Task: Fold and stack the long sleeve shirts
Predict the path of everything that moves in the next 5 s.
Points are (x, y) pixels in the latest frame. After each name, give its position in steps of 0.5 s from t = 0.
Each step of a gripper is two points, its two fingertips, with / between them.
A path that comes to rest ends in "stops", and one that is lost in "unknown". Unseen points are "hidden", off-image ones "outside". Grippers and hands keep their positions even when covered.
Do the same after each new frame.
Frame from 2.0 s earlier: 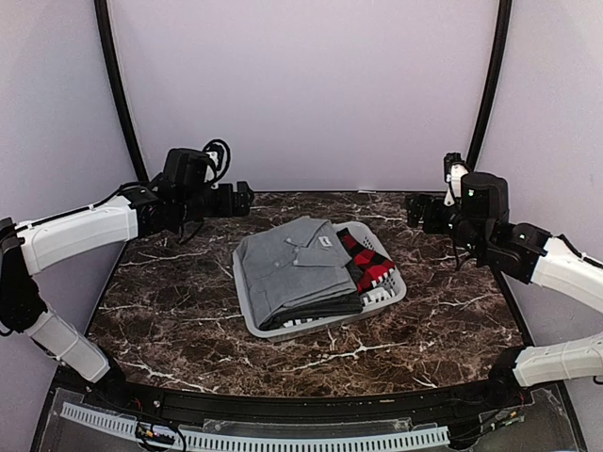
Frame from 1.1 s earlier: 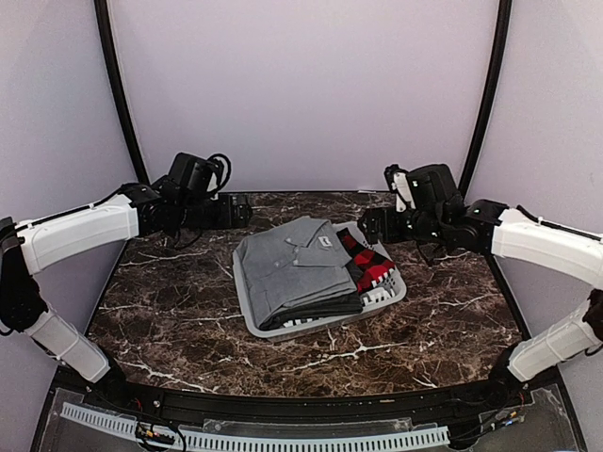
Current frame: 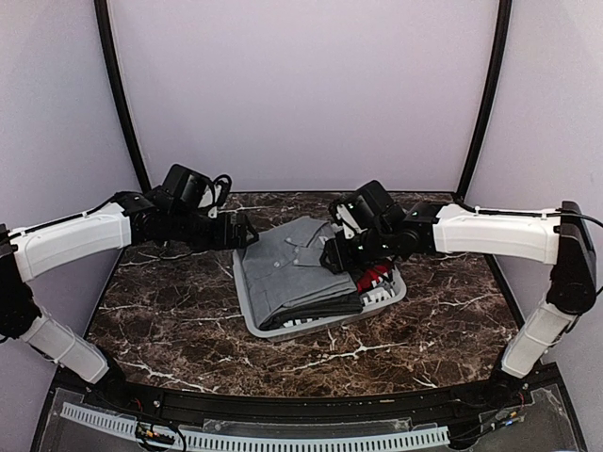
grey long sleeve shirt: (295, 267) (295, 267) (295, 267) (295, 267) (295, 267) (296, 266) (298, 261) (299, 250) (298, 241) (223, 157) (175, 198)
robot's left gripper: (225, 242)/(258, 237) (250, 241)/(278, 239) (253, 240)/(281, 239) (254, 243)/(282, 243) (255, 244)/(283, 244) (260, 242)/(286, 243) (266, 235)/(289, 243) (282, 228)/(298, 237) (284, 214)/(285, 215) (209, 89)/(210, 89) (168, 116)/(170, 116)
robot's right gripper: (322, 262)/(341, 257) (312, 238)/(322, 236) (325, 266)/(353, 261) (317, 268)/(342, 263) (314, 264)/(340, 258) (317, 261)/(318, 261) (292, 225)/(292, 225) (280, 194)/(281, 194) (280, 193)/(286, 195) (302, 183)/(324, 187) (308, 212)/(329, 213)

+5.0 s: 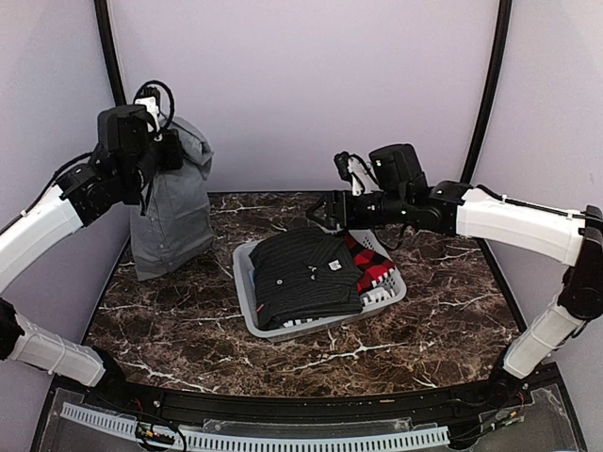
grey long sleeve shirt: (171, 202) (190, 274) (194, 274) (197, 272) (201, 273) stops
white plastic laundry basket: (318, 281) (318, 281) (325, 276) (332, 271) (355, 250) (378, 227) (378, 227) (378, 227) (380, 227) (400, 222) (431, 208)
dark pinstriped shirt: (305, 277) (305, 277) (312, 271) (319, 265) (343, 240) (367, 214) (367, 214) (367, 214) (370, 214) (388, 208) (421, 195)
red and black plaid shirt: (366, 263) (366, 263) (373, 260) (380, 258) (399, 239) (418, 220) (418, 220) (418, 220) (420, 220) hidden hidden
robot's left gripper: (170, 138)/(171, 137) (188, 247)/(204, 244) (175, 231)/(211, 220) (182, 224)/(216, 214) (204, 234)/(238, 228) (210, 235)/(244, 229) (210, 231)/(244, 225) stops
robot's right gripper: (308, 214)/(329, 215) (314, 232)/(334, 233) (354, 235)/(354, 235) (364, 240)/(364, 240) (413, 209)/(415, 209) (369, 188)/(389, 188) (309, 205)/(335, 203) (271, 232)/(293, 232) (271, 226)/(296, 227) (299, 223)/(326, 226) (346, 222)/(371, 226)

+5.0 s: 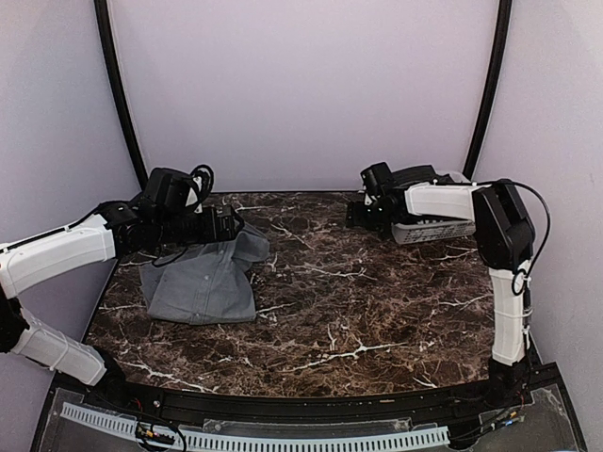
grey long sleeve shirt: (204, 273) (204, 273) (204, 273) (227, 281) (272, 297) (317, 312) (318, 313) (318, 313) (318, 313) (318, 313) (318, 307)
robot's left gripper: (209, 229)/(243, 223) (211, 236)/(245, 231) (219, 245)/(247, 242) (278, 220)/(278, 220) (308, 168)/(308, 169) (259, 228)/(263, 227) (244, 212)/(251, 210) (263, 234)/(276, 230) (290, 285)/(306, 279) (295, 281)/(308, 274) (296, 266)/(297, 266)
robot's right gripper: (347, 222)/(372, 225) (341, 216)/(366, 218) (321, 219)/(346, 219) (331, 225)/(354, 225) (381, 183)/(405, 189) (345, 234)/(368, 231) (330, 275)/(349, 268) (329, 288)/(336, 285) (326, 286)/(326, 286) (323, 284)/(323, 284) (335, 267)/(335, 267)

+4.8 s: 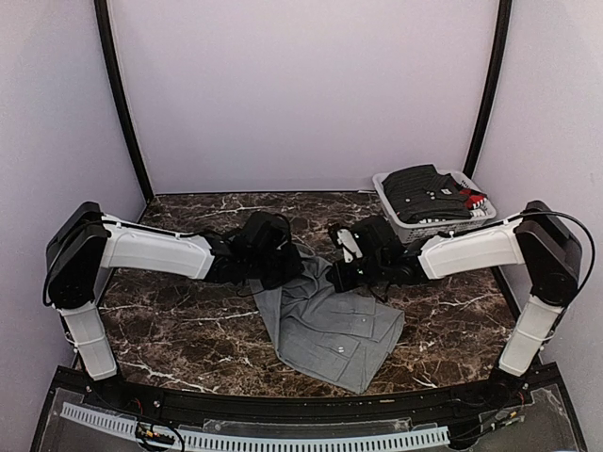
grey long sleeve shirt: (318, 313) (317, 296) (316, 280) (317, 278) (320, 286) (322, 291) (322, 291) (320, 290) (315, 289) (305, 280) (275, 280)
robot's left gripper: (302, 269)/(303, 268) (255, 225)/(256, 225) (209, 219)/(210, 219) (223, 214)/(240, 206) (247, 253)/(262, 247) (264, 268)/(276, 264) (273, 270)/(280, 268) (275, 264)/(275, 263) (254, 252)/(255, 252) (173, 229)/(174, 228) (137, 200)/(137, 200)
robot's right gripper: (327, 277)/(327, 277) (369, 222)/(369, 222) (376, 178)/(376, 178) (362, 189)/(370, 186) (348, 202)/(369, 193) (330, 237)/(352, 229) (309, 256)/(331, 247) (303, 279)/(325, 271) (323, 275)/(323, 275) (383, 236)/(383, 236) (415, 215)/(415, 215)

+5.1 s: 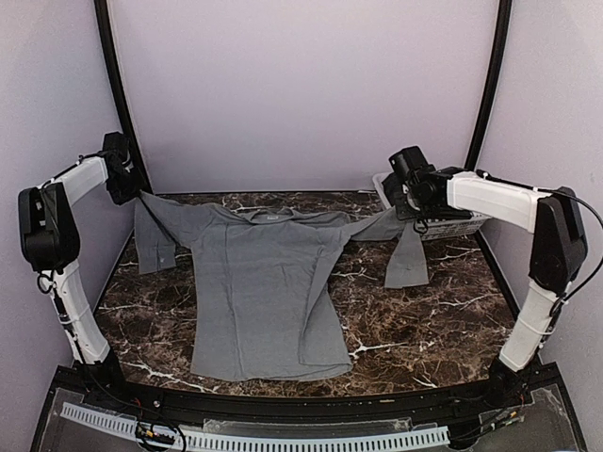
grey long sleeve shirt: (269, 281) (265, 282) (265, 282) (265, 282) (265, 282) (265, 282) (261, 287) (257, 294) (248, 301) stops
robot's left gripper: (137, 194)/(138, 194) (138, 204)/(151, 197) (156, 216)/(185, 206) (188, 258)/(218, 245) (208, 309)/(237, 296) (204, 326)/(232, 310) (198, 328)/(224, 308) (174, 335)/(201, 312) (154, 343)/(184, 323) (182, 279)/(213, 263) (215, 240)/(233, 230)
robot's right gripper: (415, 206)/(415, 206) (399, 192)/(411, 189) (350, 243)/(369, 235) (296, 315)/(316, 307) (279, 358)/(298, 348) (285, 352)/(295, 347) (299, 347)/(299, 347) (356, 350)/(356, 350) (365, 378)/(371, 374) (324, 284)/(339, 280) (280, 277)/(290, 274)

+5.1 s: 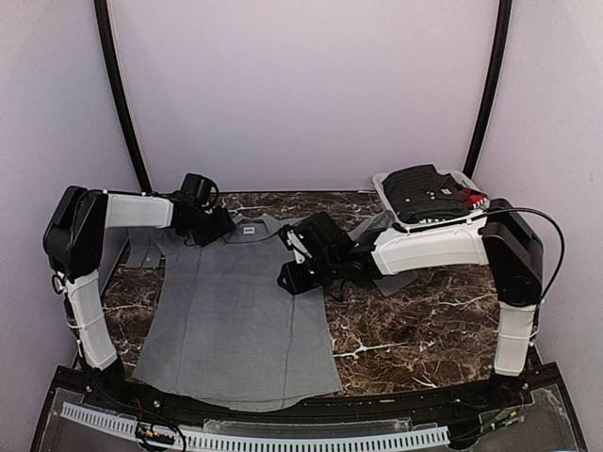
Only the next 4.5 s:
robot's left gripper: (218, 237)/(236, 227) (224, 241)/(244, 228) (236, 220)/(251, 203) (235, 201)/(248, 183) (231, 192)/(247, 174) (250, 211)/(268, 196) (249, 230)/(269, 215) (244, 229)/(265, 215) stops
robot's right gripper: (279, 283)/(289, 279) (276, 306)/(285, 302) (282, 321)/(291, 316) (288, 319)/(297, 314) (330, 263)/(343, 260) (390, 259)/(407, 259) (408, 244)/(422, 245) (395, 254)/(407, 253) (407, 260)/(418, 262) (406, 269)/(417, 272)

